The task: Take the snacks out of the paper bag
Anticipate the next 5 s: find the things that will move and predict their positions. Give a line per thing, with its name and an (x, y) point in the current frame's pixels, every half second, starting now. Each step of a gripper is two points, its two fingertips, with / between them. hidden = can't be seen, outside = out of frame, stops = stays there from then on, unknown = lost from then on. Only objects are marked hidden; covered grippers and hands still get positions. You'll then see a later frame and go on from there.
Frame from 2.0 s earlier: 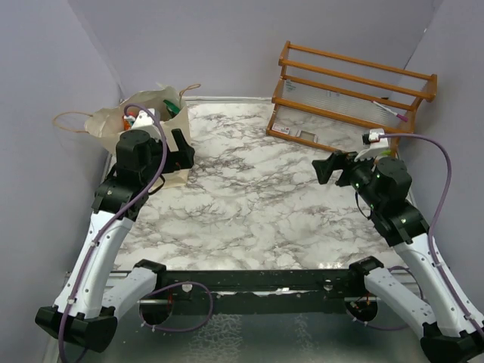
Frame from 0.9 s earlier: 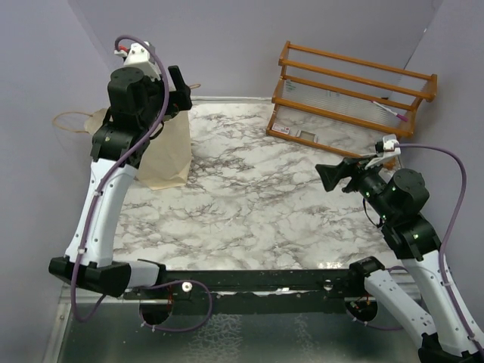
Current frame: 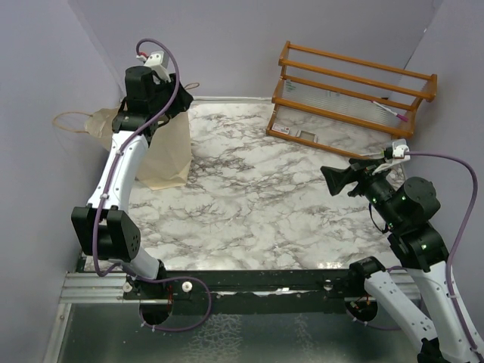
paper bag: (149, 138) (152, 138) (203, 156) (236, 171) (236, 171) (236, 171) (236, 171) (236, 171) (222, 170) stops
teal Fox's candy packet: hidden hidden hidden hidden (241, 160) (241, 160) (241, 160) (241, 160) (227, 159) stops
orange candy packet: hidden hidden hidden hidden (229, 154) (229, 154) (229, 154) (229, 154) (217, 152) stops
dark green snack bag: hidden hidden hidden hidden (270, 154) (270, 154) (270, 154) (270, 154) (257, 154) stops
robot's left gripper: (184, 96)/(191, 96) (203, 110)/(203, 110) (248, 139)/(248, 139) (290, 144)/(295, 146) (215, 132)/(245, 140) (155, 141)/(187, 135) (148, 142)/(169, 131) (173, 131)/(175, 130) (164, 120)/(165, 120) (167, 128)/(172, 123) (167, 132)/(176, 126)
robot's right gripper: (322, 166)/(349, 158) (320, 166)/(345, 160) (315, 168)/(339, 162) (314, 169)/(337, 163) (311, 171)/(334, 165) stops

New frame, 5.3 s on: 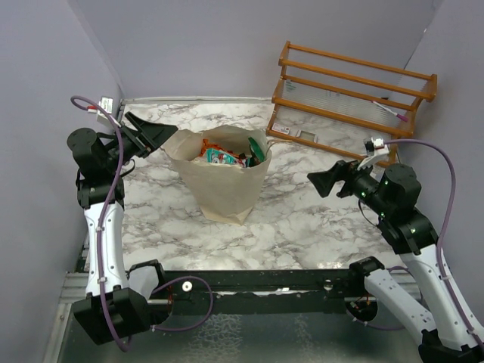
paper bag: (219, 170) (219, 170) (222, 170) (206, 162) (195, 156) (199, 157) stops
teal Fox's candy packet: (225, 159) (225, 159) (228, 158) (214, 152) (204, 151) (209, 155) (209, 156) (211, 157) (213, 157) (215, 150) (230, 145)
orange candy packet: (215, 152) (215, 152) (217, 151) (203, 143) (189, 136) (190, 138) (191, 139) (191, 139) (191, 141) (191, 143) (192, 145)
dark green snack bag: (255, 154) (255, 154) (258, 154) (244, 153) (231, 158) (234, 162) (234, 163) (234, 165) (234, 161) stops
robot's left gripper: (167, 132)/(176, 126) (168, 128)/(174, 123) (167, 111)/(167, 111) (155, 92)/(155, 92) (170, 84)/(171, 84) (188, 109)/(189, 109) (190, 115)/(190, 115) (190, 114)/(190, 114) (190, 116)/(190, 115) stops
robot's right gripper: (309, 174)/(332, 168) (309, 173)/(331, 168) (308, 174)/(331, 169) (305, 174)/(328, 169) (300, 178)/(320, 171) (284, 170)/(297, 160) (231, 164)/(243, 160) (198, 152)/(217, 154) (203, 148)/(206, 148) (215, 140)/(216, 140) (233, 127)/(234, 127)

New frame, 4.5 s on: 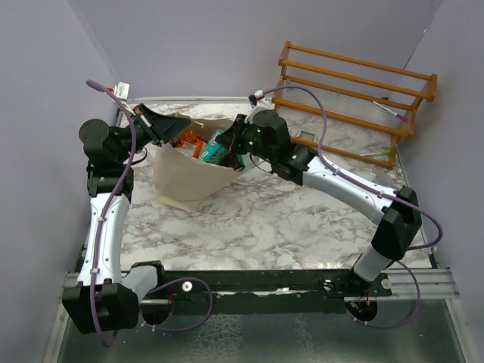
paper bag: (199, 160) (199, 159) (200, 159) (197, 157) (197, 157) (202, 161) (204, 164) (212, 170) (215, 172) stops
teal Fox's candy packet: (216, 150) (235, 146) (298, 167) (327, 183) (319, 190) (311, 197) (313, 204) (323, 195) stops
orange candy packet: (191, 144) (192, 145) (197, 146) (200, 146) (206, 148) (213, 153) (215, 155) (222, 164) (225, 167) stops
dark green snack bag: (234, 160) (234, 159) (233, 159) (229, 154) (229, 154) (234, 160) (235, 163) (240, 174) (242, 178) stops
purple snack packet: hidden hidden hidden hidden hidden (196, 143) (198, 145) (207, 152) (212, 154) stops
brown snack packet: (229, 162) (229, 162) (231, 163) hidden hidden (231, 164) (232, 167) (235, 178) (236, 182) stops
robot's left gripper: (189, 119)/(189, 119) (189, 119)/(189, 119) (184, 104)/(184, 104) (159, 82)/(159, 82) (163, 79)/(163, 79) (192, 102)/(192, 102) (203, 120)/(203, 120) (209, 137)/(209, 137) (209, 152)/(209, 152) stops
robot's right gripper: (215, 140)/(216, 140) (235, 126)/(236, 126) (326, 129)/(327, 129) (335, 176)/(336, 176) (327, 178)/(328, 178) (316, 185)/(317, 185) (324, 189)/(325, 190) (337, 169)/(342, 174) (303, 164)/(320, 167) (252, 195)/(262, 187) (229, 164)/(244, 163)

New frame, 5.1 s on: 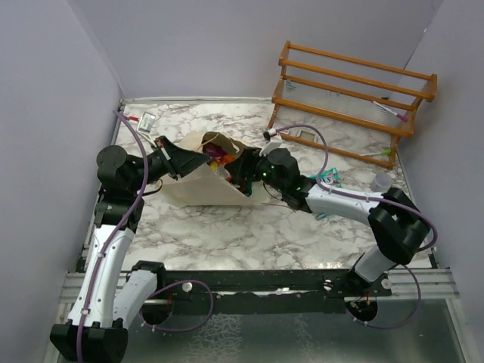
teal Fox's candy packet: (324, 194) (324, 194) (324, 194) (324, 194) (324, 194) (324, 191) (331, 181) (335, 173) stops
orange candy packet: (225, 168) (225, 165) (230, 161) (276, 165) (332, 181) (326, 191) (330, 188) (323, 188) stops
small light green packet: hidden hidden hidden hidden (226, 178) (226, 178) (226, 178) (226, 178) (228, 180) (228, 182) (224, 190)
dark green snack bag: (242, 178) (241, 178) (240, 177) (237, 174) (235, 172) (235, 173) (235, 173) (235, 173) (236, 175) (237, 177) (236, 188)
purple snack packet: (213, 154) (210, 153) (207, 153) (207, 153) (207, 154) (207, 155) (207, 155) (207, 155) (210, 157) (213, 159) (216, 164)
brown snack packet: (237, 182) (236, 182) (234, 179) (231, 176) (228, 174) (228, 174) (228, 175) (228, 175) (230, 176) (231, 179) (229, 188)
robot's left gripper: (209, 155)/(209, 155) (207, 156)/(207, 156) (200, 149)/(200, 149) (199, 145)/(199, 146) (200, 149)/(200, 149) (200, 148)/(200, 148) (200, 149)/(200, 149) (200, 150)/(200, 150) (206, 157)/(206, 157) (211, 164)/(211, 164) (215, 172)/(215, 172)
robot's right gripper: (226, 166)/(241, 165) (227, 161)/(229, 161) (238, 152)/(239, 152) (276, 156)/(277, 156) (345, 177)/(347, 178) (340, 201)/(341, 201) (342, 184)/(343, 185) (335, 183)/(340, 185) (316, 165)/(340, 173) (267, 193)/(278, 180) (247, 194)/(252, 189)

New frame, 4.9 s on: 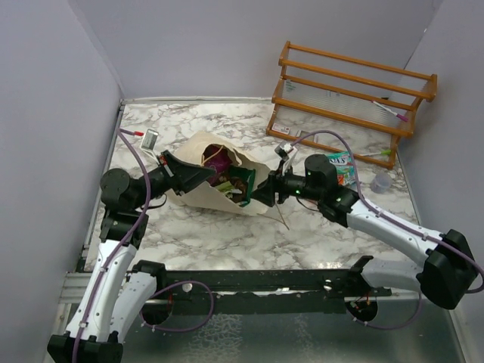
small light green packet: (225, 188) (218, 196) (213, 199) (211, 199) (210, 199) (213, 195) (238, 196) (298, 177) hidden hidden hidden
dark green snack bag: (238, 185) (228, 198) stops
brown snack packet: (231, 187) (219, 193) (217, 197) stops
robot's right gripper: (250, 195)/(257, 188) (213, 217)/(218, 212) (224, 209)/(237, 195) (219, 210)/(226, 194) (213, 199)/(217, 191) (218, 198)/(218, 197) (243, 194)/(244, 193) (305, 178)/(307, 177) (333, 192)/(334, 193) (359, 203)/(361, 205) (323, 184)/(345, 197)

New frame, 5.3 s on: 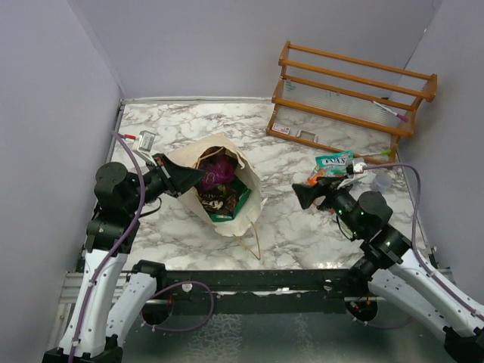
paper bag: (218, 184) (218, 184) (217, 184) (216, 184) (216, 184) (217, 184) (220, 185) (223, 188) (215, 190) (199, 191) (192, 192)
small light green packet: hidden hidden (350, 213) (350, 213) (350, 213) (350, 213) (350, 213) (350, 213) (350, 213) hidden (350, 228)
dark green snack bag: (227, 200) (227, 200) (227, 200) (228, 201) (228, 201) (229, 201) (232, 202) (237, 205) (228, 207) (212, 198) (209, 177)
purple snack packet: (217, 172) (217, 172) (218, 173) (219, 175) (221, 175) (221, 175) (222, 176) (224, 180) (215, 183) (195, 187) (178, 190)
brown snack packet: (217, 197) (217, 197) (217, 197) (217, 198) (218, 198) (219, 198) (221, 199) (225, 204) (211, 205) (188, 204) (188, 200)
robot's left gripper: (205, 171)/(205, 171) (205, 171)/(205, 171) (205, 171)/(205, 171) (205, 174)/(205, 175) (206, 173)/(206, 173) (206, 172)/(206, 172) (206, 172)/(206, 172) (205, 172)/(205, 172) (207, 169)/(207, 169) (193, 156)/(193, 156) (175, 145)/(175, 145)
robot's right gripper: (293, 185)/(315, 178) (249, 236)/(253, 207) (229, 215)/(253, 206) (233, 209)/(251, 213) (238, 203)/(253, 208) (236, 196)/(247, 199) (240, 196)/(241, 197) (244, 202)/(245, 202) (231, 189)/(232, 189) (210, 174)/(211, 174) (195, 139)/(197, 139)

